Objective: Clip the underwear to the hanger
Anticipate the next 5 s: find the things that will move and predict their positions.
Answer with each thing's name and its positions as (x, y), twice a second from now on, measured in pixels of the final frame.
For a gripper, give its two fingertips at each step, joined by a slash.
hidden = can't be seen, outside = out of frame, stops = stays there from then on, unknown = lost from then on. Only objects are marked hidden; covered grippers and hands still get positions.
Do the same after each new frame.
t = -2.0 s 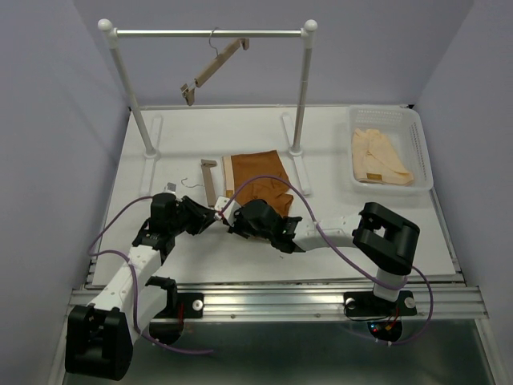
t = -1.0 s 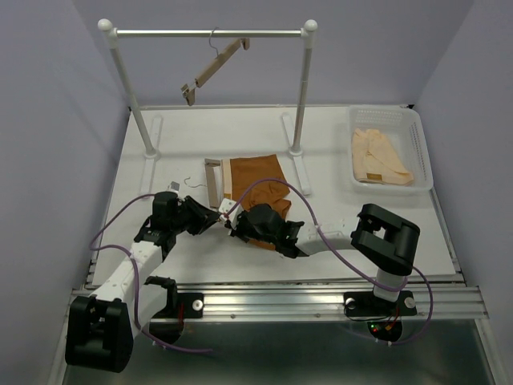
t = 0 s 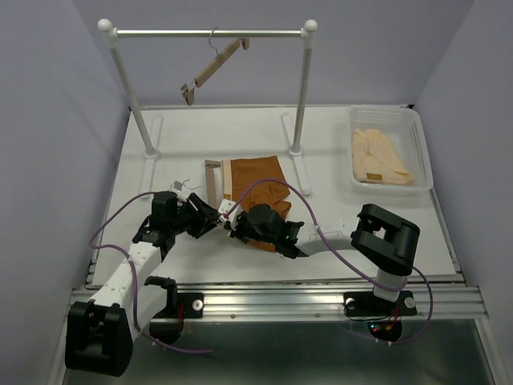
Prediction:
brown underwear: (256, 201) (256, 201) (256, 202) (258, 203) (260, 208) (259, 215) (258, 220) (259, 222) (259, 223) stops
wooden clip hanger: (211, 190) (211, 190) (213, 190) (215, 189) (220, 189) (224, 194) (227, 198) (227, 199) stops
robot's left gripper: (215, 224)/(224, 214) (210, 216)/(220, 206) (213, 203)/(219, 197) (216, 199)/(219, 197) (218, 200)/(221, 198) (223, 206)/(225, 205) (226, 212)/(227, 211) (226, 214)/(228, 213) (228, 214)/(229, 213) (229, 215)/(230, 214) (227, 217)/(233, 214)
robot's right gripper: (223, 226)/(223, 226) (224, 224)/(224, 224) (227, 224)/(227, 224) (227, 224)/(227, 224) (224, 235)/(238, 211) (242, 199)/(256, 192) (229, 194)/(240, 194) (224, 186)/(231, 187) (223, 184)/(225, 185) stops

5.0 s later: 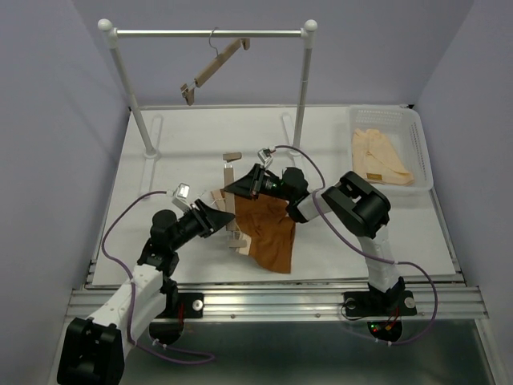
brown underwear: (261, 225) (267, 225) (269, 227) (271, 230) (272, 232) (272, 232) (271, 233) (272, 233) (271, 233) stops
wooden clip hanger: (230, 201) (238, 208) (242, 210) (244, 215) (244, 216) (243, 216) (243, 216) (244, 218) (243, 217) (240, 215) (239, 213)
robot's left gripper: (227, 217)/(233, 214) (211, 193)/(227, 187) (214, 181)/(227, 174) (222, 172)/(233, 169) (226, 170)/(236, 167) (237, 175)/(246, 173) (237, 171)/(246, 169) (233, 172)/(243, 170) (232, 172)/(243, 169) (233, 169)/(243, 165) (237, 167)/(240, 165)
robot's right gripper: (225, 187)/(225, 188) (233, 196)/(233, 197) (235, 199)/(235, 200) (235, 205)/(236, 205) (235, 206)/(235, 207) (234, 205)/(234, 205) (233, 204)/(233, 205) (235, 206)/(235, 206) (234, 205)/(234, 205) (232, 202)/(232, 203) (233, 200)/(233, 200)

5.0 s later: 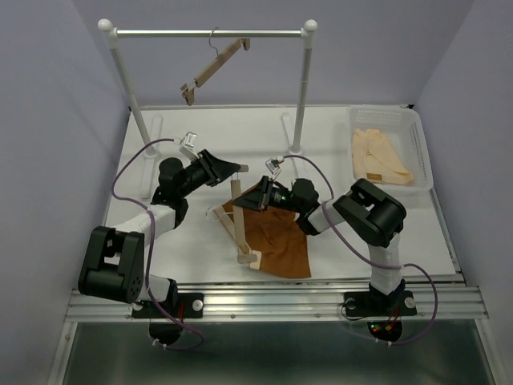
brown underwear: (268, 232) (268, 231) (269, 231) (269, 231) (268, 231) (269, 232) (278, 236) stops
robot's left gripper: (237, 167)/(240, 165) (237, 167)/(240, 165) (240, 169)/(242, 167) (238, 172)/(241, 170) (233, 172)/(237, 171) (229, 174)/(233, 172) (231, 177)/(235, 176) (235, 173)/(238, 172) stops
robot's right gripper: (233, 200)/(233, 200) (233, 200)/(233, 200) (233, 197)/(236, 199) (246, 212)/(256, 205) (238, 211)/(250, 202) (247, 214)/(262, 207) (271, 207)/(289, 208) (255, 180)/(274, 169) (254, 182)/(266, 165) (253, 191)/(260, 176) (252, 192)/(257, 178)

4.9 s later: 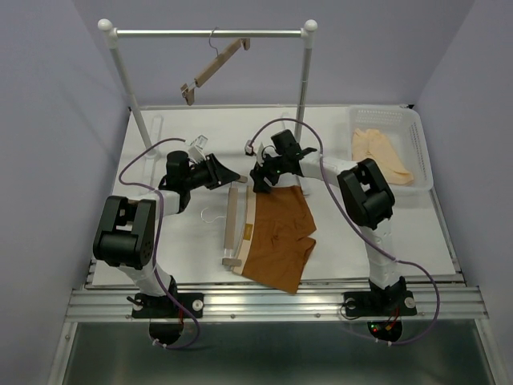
robot's right gripper: (253, 192)/(258, 178) (247, 191)/(251, 179) (251, 194)/(251, 194) (256, 185)/(256, 185) (252, 186)/(252, 186) (251, 184)/(251, 184) (251, 184)/(251, 184) (251, 182)/(251, 182) (251, 179)/(251, 179) stops

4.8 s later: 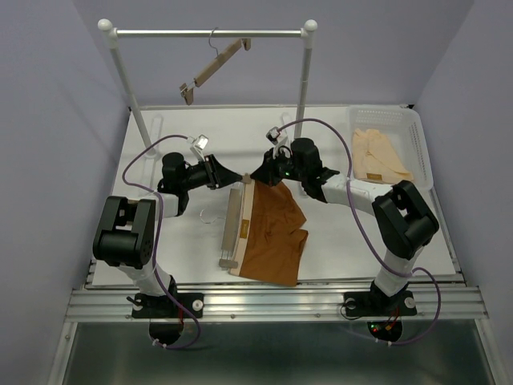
brown underwear: (269, 232) (268, 230) (267, 228) (266, 228) (264, 230) (261, 227) (261, 224) (262, 227) (268, 225) (272, 223) (272, 220)
wooden clip hanger: (232, 221) (231, 219) (231, 217) (230, 217) (228, 217) (226, 213) (230, 207) (239, 205) (249, 203) (255, 201) (255, 199)
robot's left gripper: (240, 176)/(242, 176) (237, 179)/(246, 178) (211, 179)/(228, 174) (196, 214)/(213, 202) (199, 217)/(208, 210) (204, 206)/(204, 206) (206, 192)/(206, 192) (225, 186)/(225, 186) (240, 181)/(240, 181) stops
robot's right gripper: (250, 175)/(250, 175) (251, 174)/(251, 174) (251, 172)/(251, 172) (251, 172)/(251, 172) (251, 174)/(251, 174) (252, 175)/(252, 175) (242, 169)/(248, 165) (245, 174)/(266, 167) (250, 197)/(270, 193) (244, 204)/(261, 202) (242, 206)/(255, 206)

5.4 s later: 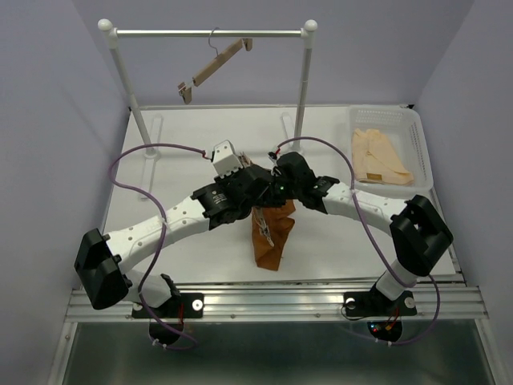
brown underwear: (272, 217) (271, 209) (267, 177) (259, 116) (256, 82) (257, 75) (256, 69) (255, 67) (255, 68) (257, 79) (256, 104)
wooden clip hanger: (256, 198) (257, 192) (257, 162) (252, 105) (252, 69) (251, 61) (250, 55) (250, 52) (252, 53) (257, 54) (257, 65)
robot's left gripper: (245, 180)/(245, 180) (234, 177)/(259, 165) (206, 172)/(229, 155) (188, 177)/(210, 158) (183, 180)/(205, 162) (181, 183)/(203, 164) (182, 183)/(204, 165) (181, 183)/(203, 165) (181, 183)/(202, 165) (182, 185)/(204, 166) (186, 185)/(208, 166)
robot's right gripper: (247, 205)/(252, 206) (246, 206)/(252, 206) (253, 162)/(259, 162) (242, 98)/(249, 99) (242, 78)/(249, 81) (239, 68)/(244, 71) (237, 62)/(242, 65) (237, 53)/(243, 57) (240, 51)/(245, 55) (244, 42)/(254, 55) (243, 47)/(259, 62)

